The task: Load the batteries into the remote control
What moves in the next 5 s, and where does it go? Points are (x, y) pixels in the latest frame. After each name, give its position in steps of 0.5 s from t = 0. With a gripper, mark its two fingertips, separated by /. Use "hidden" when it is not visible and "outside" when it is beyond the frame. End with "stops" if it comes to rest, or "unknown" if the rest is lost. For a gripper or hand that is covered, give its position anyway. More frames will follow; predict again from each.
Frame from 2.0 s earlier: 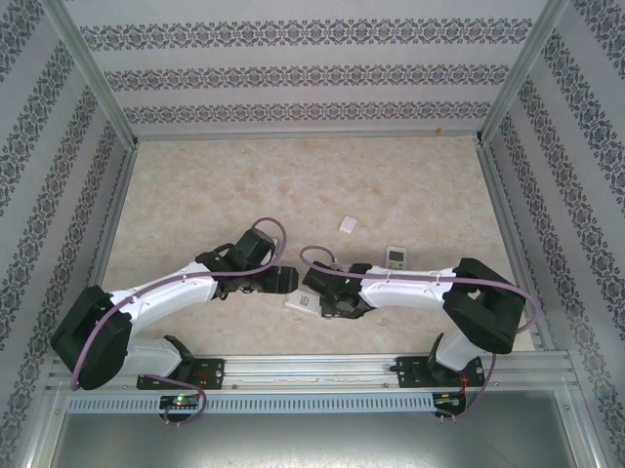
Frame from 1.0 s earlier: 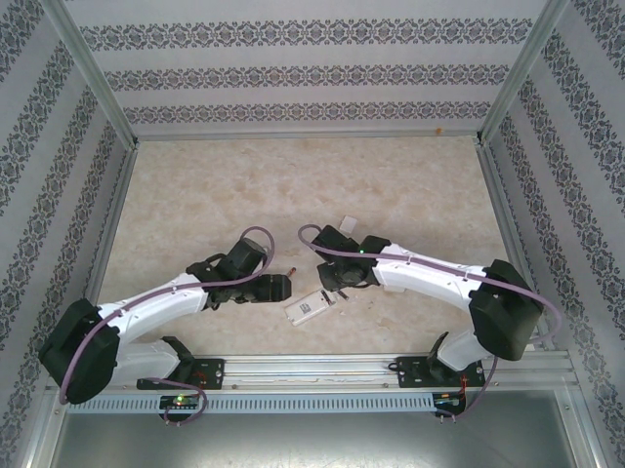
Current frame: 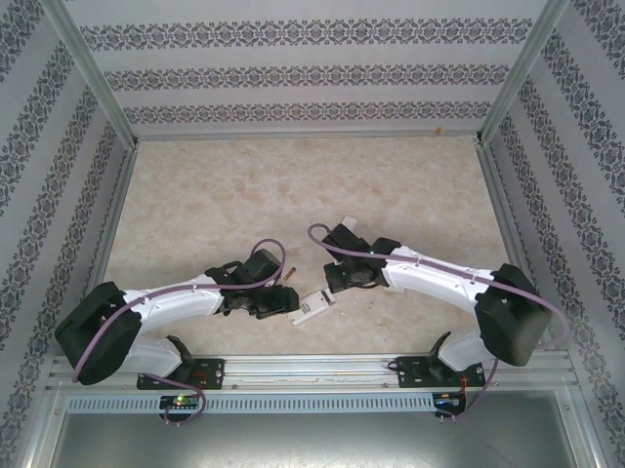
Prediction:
robot's right gripper: (335, 278)/(336, 278) (324, 288)/(325, 287) (324, 288)/(325, 288) (326, 284)/(327, 284) (325, 288)/(328, 287) (325, 291)/(329, 290) (326, 295)/(335, 292) (326, 294)/(330, 293) (325, 296)/(329, 295) (323, 299)/(328, 298) (325, 291)/(332, 289)

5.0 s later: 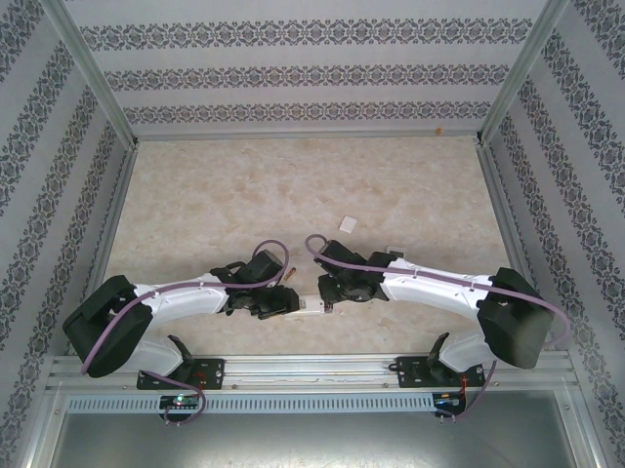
robot's left gripper: (282, 311)/(296, 308) (282, 311)/(296, 308) (282, 312)/(297, 308) (282, 312)/(297, 308) (282, 312)/(296, 308) (282, 311)/(298, 307) (266, 292)/(291, 289) (223, 265)/(253, 257) (233, 268)/(266, 264) stops
robot's right gripper: (325, 291)/(332, 289) (330, 296)/(337, 295) (330, 297)/(335, 296) (328, 301)/(330, 301) (329, 303)/(330, 303) (329, 303)/(336, 303) (330, 270)/(353, 265) (327, 250)/(351, 241) (335, 238)/(357, 221) (338, 231)/(356, 215) (338, 229)/(356, 210)

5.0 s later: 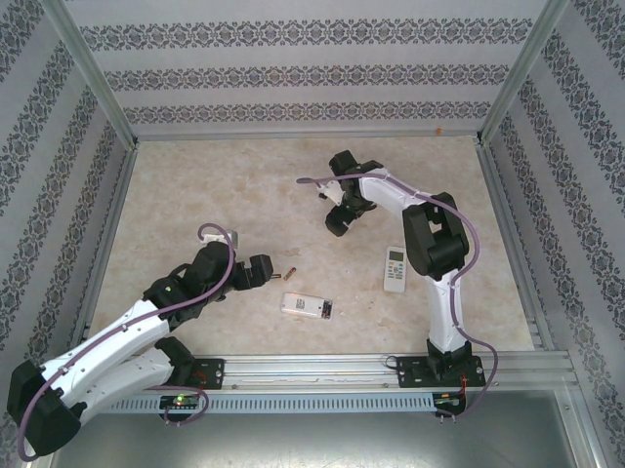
robot's left gripper: (235, 267)/(267, 263) (234, 267)/(266, 262) (234, 267)/(266, 262) (236, 266)/(268, 261) (232, 263)/(263, 258) (230, 265)/(260, 260) (230, 267)/(261, 262) (229, 267)/(260, 262) (231, 271)/(261, 266) (256, 294)/(278, 290) (274, 299)/(292, 296)
robot's right gripper: (338, 229)/(356, 210) (342, 231)/(357, 215) (342, 232)/(352, 221) (341, 248)/(351, 236) (333, 283)/(343, 269) (329, 316)/(338, 299) (325, 316)/(334, 298) (325, 318)/(335, 300) (322, 315)/(335, 294) (329, 300)/(350, 297) (326, 306)/(343, 305)

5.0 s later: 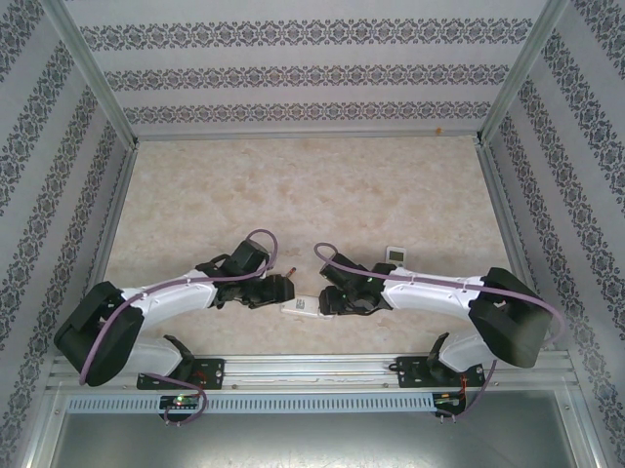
white remote control: (307, 306) (307, 305) (308, 306) (308, 306) (308, 307) (308, 307) (308, 306) hidden hidden (278, 294) (266, 291)
robot's left gripper: (274, 300)/(292, 296) (282, 305)/(295, 302) (283, 305)/(293, 302) (284, 305)/(292, 302) (275, 297)/(293, 293) (286, 299)/(297, 297) (285, 298)/(300, 295) (259, 281)/(282, 273) (244, 286)/(270, 273) (266, 283)/(279, 273) (258, 280)/(261, 277)
robot's right gripper: (326, 306)/(343, 305) (325, 310)/(339, 309) (323, 313)/(338, 312) (322, 317)/(336, 316) (324, 313)/(337, 312) (326, 312)/(337, 312) (321, 305)/(337, 308) (311, 305)/(339, 287) (309, 318)/(318, 307) (277, 306)/(288, 301) (259, 304)/(281, 298)

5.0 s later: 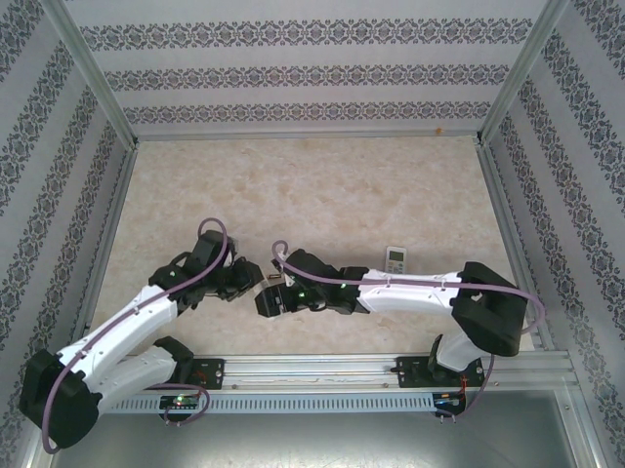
white remote control: (266, 291) (211, 216) (210, 215) (208, 214) (207, 213) hidden hidden hidden hidden hidden hidden
white remote control with display: (394, 269) hidden hidden hidden (394, 269) (360, 260) (326, 252) (301, 246) (289, 244) (281, 241) (272, 224)
robot's left gripper: (258, 280)/(262, 278) (206, 199)/(211, 199) (203, 197)/(207, 199) (210, 199)/(226, 205) (229, 190)/(256, 183) (247, 223)/(270, 209) (278, 230)/(299, 215) (294, 232)/(298, 229) (277, 230)/(281, 227) (266, 233)/(269, 230) (239, 204)/(260, 184)
robot's right gripper: (259, 304)/(281, 298) (291, 261)/(318, 258) (303, 267)/(330, 263) (318, 262)/(347, 260) (380, 260)/(413, 270) (384, 275)/(403, 279) (326, 256)/(341, 254) (296, 263)/(313, 257) (288, 267)/(313, 242) (288, 258)/(293, 248) (286, 224)/(290, 221)

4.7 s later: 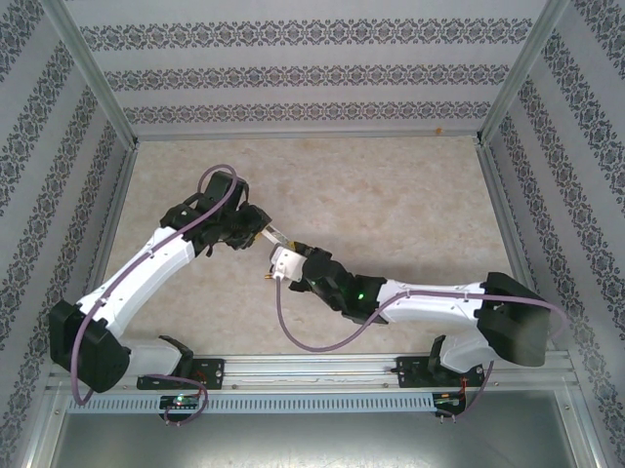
white remote control with display: (279, 240) (267, 213) (255, 186) (256, 188) (258, 190) (260, 186) (273, 198) (285, 210) (291, 210) (296, 209) (316, 208)
small white battery cover: hidden hidden (265, 199) (268, 207) (277, 217) (305, 242) (344, 243) (383, 245) hidden hidden hidden
robot's left gripper: (262, 230)/(267, 224) (245, 175)/(258, 158) (262, 158)/(262, 154) (262, 166)/(263, 164) (264, 171)/(265, 169) (259, 164)/(260, 161) (284, 188)/(286, 186) (288, 193)/(291, 191) (297, 195)/(300, 194) (295, 194)/(299, 192) (245, 187)/(276, 183)
robot's right gripper: (287, 252)/(289, 249) (283, 190)/(286, 188) (260, 188)/(262, 189) (267, 193)/(271, 197) (275, 204)/(279, 208) (307, 224)/(308, 225) (377, 230)/(379, 232) (381, 218)/(401, 232) (289, 227)/(313, 207) (286, 222)/(297, 211) (330, 235)/(344, 231)

